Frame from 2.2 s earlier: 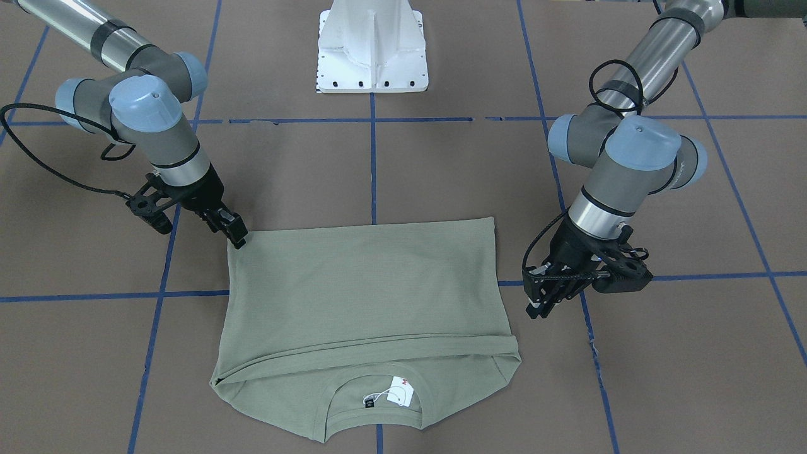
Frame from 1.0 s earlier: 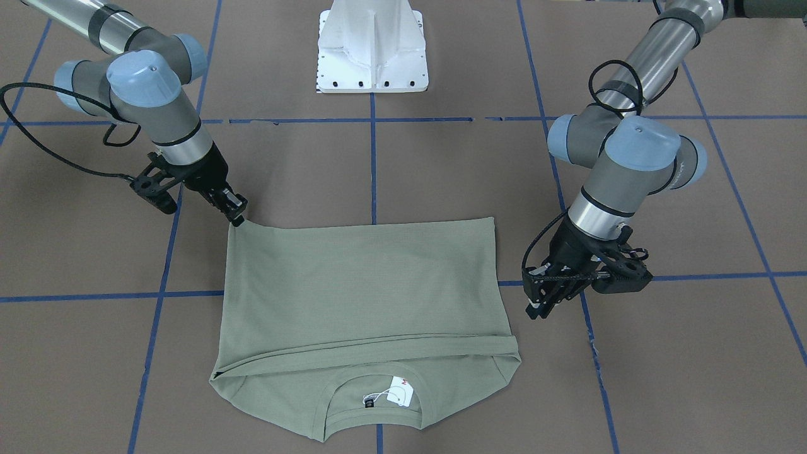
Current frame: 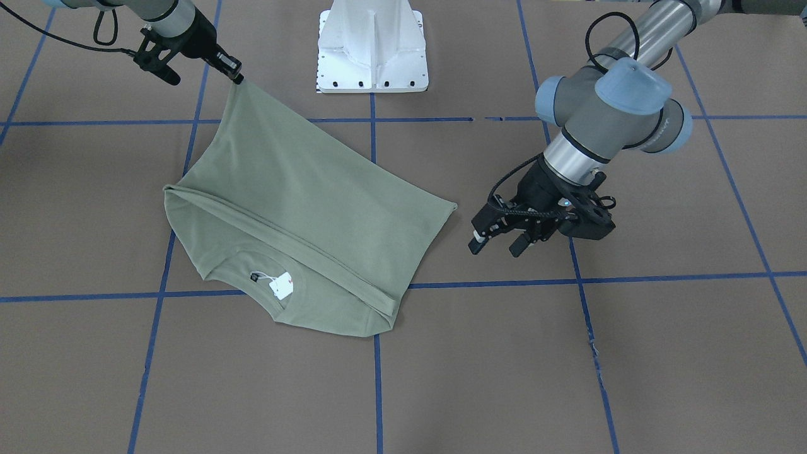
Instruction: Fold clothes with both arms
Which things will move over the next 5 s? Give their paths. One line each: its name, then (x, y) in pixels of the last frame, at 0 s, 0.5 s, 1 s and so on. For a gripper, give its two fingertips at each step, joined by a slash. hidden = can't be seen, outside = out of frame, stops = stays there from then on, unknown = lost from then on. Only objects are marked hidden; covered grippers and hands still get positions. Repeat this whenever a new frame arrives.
olive green T-shirt: (299, 219) (296, 204) (293, 189) (290, 177) (290, 177) (290, 177) (302, 184) (318, 196) (338, 232) (351, 258) (354, 267)
robot's left gripper: (511, 258)/(476, 255) (443, 194)/(408, 187) (427, 168)/(393, 163) (436, 164)/(403, 168) (439, 171)/(409, 176) (438, 176)/(414, 181) (431, 186)/(429, 186) (459, 228)/(458, 228) (456, 312)/(454, 313) (451, 365)/(449, 365) (455, 381)/(452, 381)
robot's right gripper: (240, 82)/(239, 81) (253, 35)/(248, 32) (261, 48)/(238, 34) (246, 114)/(221, 96) (244, 133)/(218, 116) (245, 136)/(219, 118) (248, 136)/(222, 118) (246, 139)/(221, 121) (244, 144)/(219, 126) (240, 151)/(216, 134) (245, 153)/(221, 137)

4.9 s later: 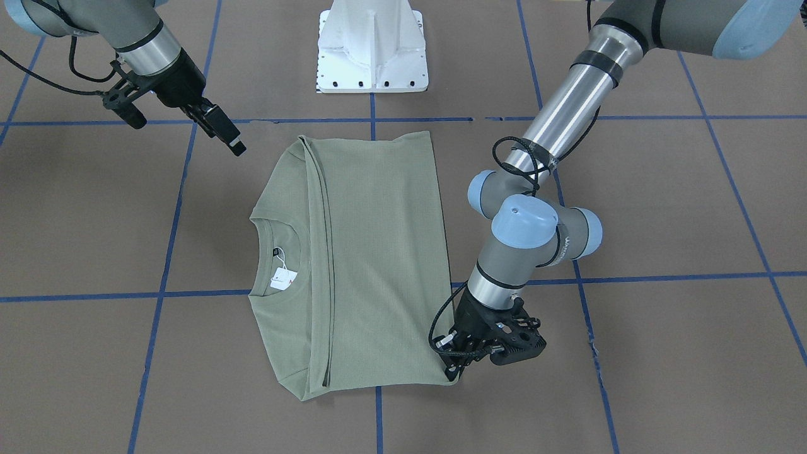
robot's left gripper: (452, 377)/(450, 377) (486, 363)/(461, 365) (505, 279)/(477, 275) (519, 247)/(492, 241) (522, 245)/(494, 239) (522, 245)/(494, 239) (522, 245)/(495, 239) (523, 245)/(495, 240) (523, 244)/(495, 239) (527, 243)/(499, 237) (532, 242)/(505, 236)
robot's right gripper: (242, 153)/(218, 136) (267, 161)/(241, 146) (315, 156)/(280, 145) (337, 149)/(295, 145) (324, 146)/(281, 147) (318, 150)/(276, 153) (317, 154)/(276, 157) (296, 165)/(255, 168) (273, 159)/(230, 163) (316, 186)/(271, 191) (335, 216)/(291, 221)

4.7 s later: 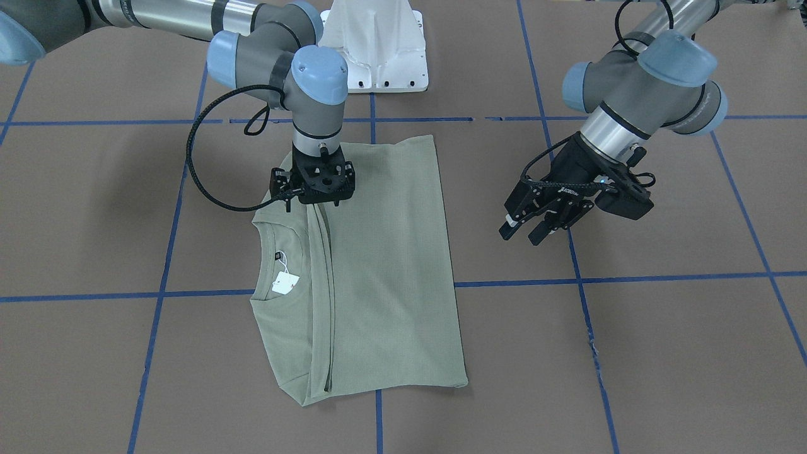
robot's left gripper: (530, 242)/(503, 237) (533, 242)/(506, 236) (533, 242)/(506, 236) (533, 242)/(506, 236) (533, 241)/(506, 235) (531, 237)/(504, 231) (530, 234)/(503, 227) (533, 233)/(506, 226) (529, 225)/(502, 217) (526, 219)/(498, 210) (524, 214)/(496, 203)
robot's right gripper: (333, 203)/(289, 208) (326, 223)/(282, 228) (327, 223)/(283, 228) (322, 222)/(279, 227) (278, 228)/(233, 235) (273, 223)/(225, 230) (314, 242)/(266, 247) (324, 263)/(276, 267) (325, 287)/(276, 290) (328, 315)/(279, 317) (317, 325)/(266, 328)

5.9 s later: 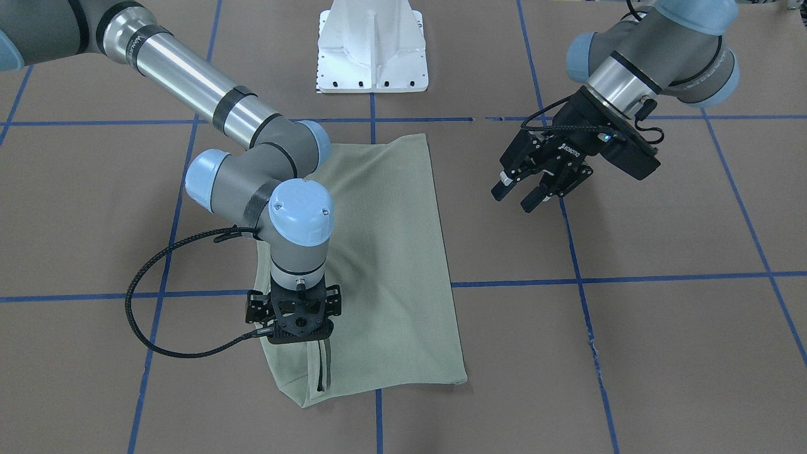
robot's left gripper: (523, 209)/(496, 197) (522, 205)/(495, 192) (526, 198)/(498, 185) (528, 198)/(501, 185) (528, 199)/(502, 186) (531, 200)/(503, 189) (538, 191)/(511, 180) (541, 187)/(514, 177) stops
robot's right gripper: (318, 323)/(268, 327) (311, 324)/(262, 329) (282, 337)/(231, 345) (293, 322)/(240, 329) (307, 268)/(258, 265) (311, 203)/(270, 194) (309, 164)/(276, 150) (305, 161)/(276, 145) (301, 161)/(281, 150) stops

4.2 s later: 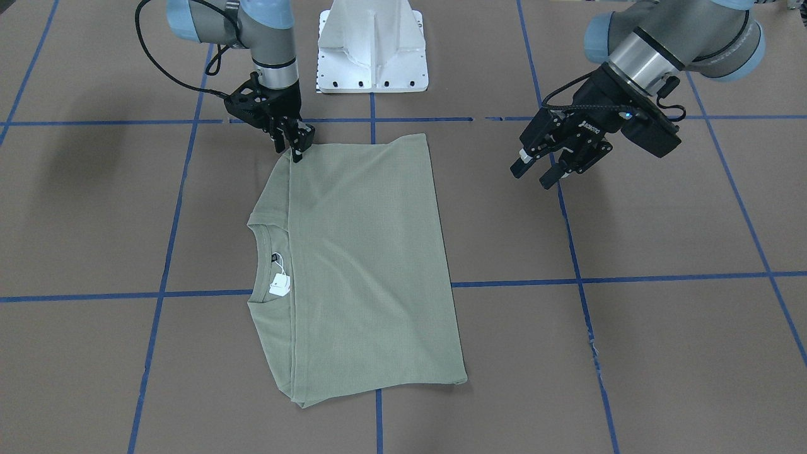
robot's left gripper: (542, 186)/(515, 175) (544, 185)/(516, 174) (546, 186)/(518, 175) (546, 186)/(519, 175) (521, 170)/(501, 167) (479, 147)/(461, 153) (447, 120)/(427, 128) (436, 121)/(417, 130) (429, 127)/(411, 135) (427, 129)/(412, 136) (420, 131)/(414, 134)
robot's right gripper: (299, 161)/(281, 151) (295, 161)/(279, 152) (291, 158)/(287, 155) (293, 154)/(293, 154) (287, 145)/(286, 145) (284, 132)/(283, 132) stops

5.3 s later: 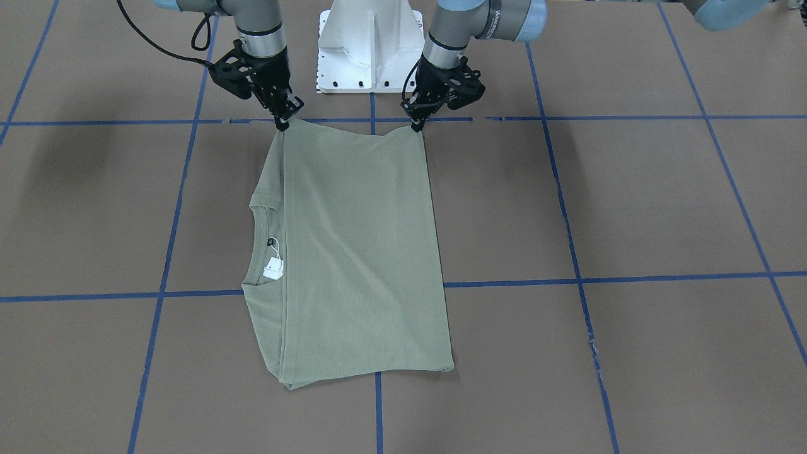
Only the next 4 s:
olive green T-shirt: (349, 256) (347, 244) (346, 222) (346, 198) (346, 213) (346, 230) (347, 245) stops
robot's left gripper: (416, 131)/(415, 131) (413, 114)/(412, 115) (412, 87)/(412, 87) (409, 69)/(408, 70) (413, 92)/(412, 92) (432, 145)/(431, 145) (440, 207)/(439, 208) (442, 248)/(441, 249) (447, 266)/(446, 266)
robot's right gripper: (284, 129)/(283, 129) (292, 117)/(292, 117) (296, 95)/(295, 94) (287, 79)/(286, 79) (283, 99)/(282, 98) (274, 152)/(273, 151) (264, 209)/(263, 209) (267, 250)/(266, 250) (271, 267)/(271, 267)

